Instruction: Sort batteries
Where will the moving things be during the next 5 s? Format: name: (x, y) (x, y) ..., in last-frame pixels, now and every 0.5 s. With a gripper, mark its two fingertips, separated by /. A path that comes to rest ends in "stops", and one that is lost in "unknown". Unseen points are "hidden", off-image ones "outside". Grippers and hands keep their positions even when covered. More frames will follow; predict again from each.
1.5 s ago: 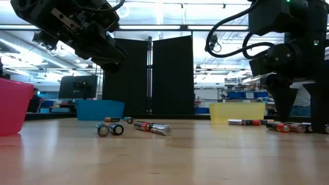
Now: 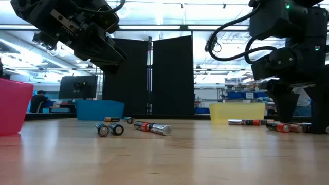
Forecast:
black and silver battery: (303, 127) (293, 117) (282, 106) (243, 87) (209, 68) (198, 57) (194, 52) (193, 51) (192, 51) (189, 51) (170, 49)
robot's left gripper: (121, 60)/(120, 60) (121, 60)/(120, 60) (123, 60)/(123, 60) (159, 67)/(159, 67) (182, 67)/(183, 59) (190, 64)/(193, 52) (194, 57)/(196, 44) (203, 62)/(205, 49) (204, 56)/(205, 45) (204, 53)/(204, 49) (202, 52)/(202, 48)
robot's right gripper: (323, 140)/(288, 131) (319, 136)/(297, 131) (312, 118)/(292, 115) (239, 93)/(234, 86) (206, 73)/(205, 65) (198, 65)/(198, 58) (193, 61)/(193, 53) (192, 59)/(192, 52) (192, 59)/(192, 52) (192, 60)/(192, 52) (194, 57)/(195, 45)

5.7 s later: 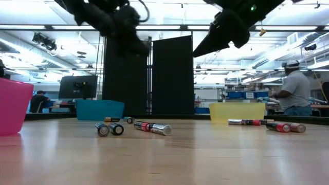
black and silver battery: (144, 46) (117, 66) (109, 82) hidden hidden hidden hidden hidden hidden hidden hidden
robot's left gripper: (147, 55)/(148, 53) (113, 79)/(114, 79) (108, 96)/(109, 96) (102, 110)/(104, 110) (101, 115)/(102, 115) (99, 118)/(101, 118) (99, 118)/(102, 119) (102, 113)/(106, 114) (113, 97)/(116, 98) (119, 90)/(122, 90) (122, 69)/(124, 66)
robot's right gripper: (193, 57)/(193, 56) (190, 67)/(190, 67) (190, 69)/(191, 69) (191, 69)/(191, 69) (191, 69)/(191, 69) (191, 69)/(191, 69) (191, 69)/(191, 69) (189, 69)/(189, 69) (189, 71)/(189, 71) (190, 71)/(191, 73) (194, 67)/(195, 71)

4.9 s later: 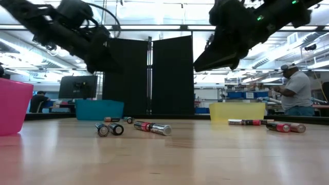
silver Energizer battery: (160, 129) (160, 129) (160, 129) (162, 129) (135, 99) (99, 53) (89, 47) (96, 53) stops
robot's left gripper: (122, 72)/(124, 70) (122, 60)/(123, 58) (121, 57)/(120, 54) (118, 52)/(115, 49) (113, 48)/(108, 42) (116, 14)/(111, 6) (95, 30)/(86, 22) (85, 62)/(75, 53) (94, 64)/(78, 46) (97, 55)/(88, 43) (96, 54)/(93, 50)
robot's right gripper: (194, 67)/(195, 70) (175, 85)/(178, 88) (153, 119)/(167, 119) (160, 137)/(169, 137) (158, 106)/(162, 107) (91, 50)/(95, 54) (89, 46)/(93, 49) (97, 51)/(100, 53) (98, 49)/(101, 51) (99, 50)/(102, 52) (98, 49)/(103, 53)

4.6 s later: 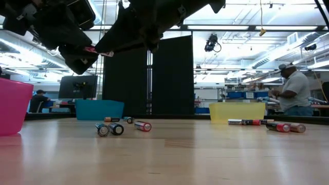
silver Energizer battery: (97, 51) (97, 51) (78, 37) (20, 48) hidden hidden hidden hidden hidden hidden hidden
pink plastic bin: (14, 107) (14, 107) (14, 107) (14, 107) (15, 106) (16, 101) (11, 99) (11, 104) stops
robot's left gripper: (96, 55)/(89, 44) (96, 54)/(93, 49) (83, 40)/(79, 35) (9, 50)/(0, 44) outside outside outside outside (33, 65)/(32, 65) (104, 38)/(104, 38) (132, 41)/(132, 41)
robot's right gripper: (99, 50)/(102, 52) (99, 50)/(106, 54) (131, 46)/(138, 47) (140, 62)/(146, 62) (140, 62)/(145, 62) (139, 62)/(145, 62) (139, 62)/(145, 62) (140, 63)/(145, 62) (156, 77)/(156, 77) (175, 80)/(175, 80) (201, 81)/(201, 82)

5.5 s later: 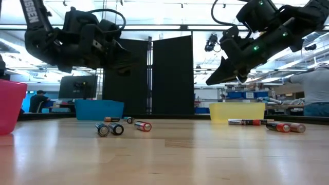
black and red battery: (251, 122) (251, 122) (251, 122) (251, 122) (251, 122) (251, 122) (251, 122) (250, 121) (243, 113) (226, 88) (234, 94)
robot's right gripper: (206, 83)/(206, 84) (210, 84)/(211, 86) (211, 73)/(214, 76) (240, 89)/(241, 89) (255, 107)/(256, 107) (256, 117)/(258, 116) (255, 121)/(256, 121) (257, 126)/(258, 125) (250, 117)/(251, 118) (229, 90)/(230, 90) (235, 97)/(236, 96)

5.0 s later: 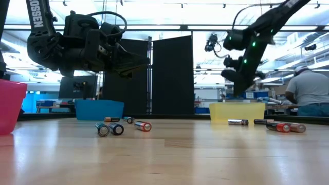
silver battery: (294, 127) (294, 127) (294, 127) (294, 127) (294, 127) (294, 127) (294, 127) (294, 127) (295, 128) (273, 110) (236, 81)
robot's right gripper: (235, 97)/(236, 96) (240, 115)/(242, 115) (233, 110)/(238, 109) (228, 96)/(229, 96) (232, 88)/(233, 88) (268, 104)/(268, 105) (307, 116)/(290, 118) (310, 130)/(281, 124) (309, 137)/(283, 129) (303, 127)/(285, 123) (240, 85)/(233, 81)

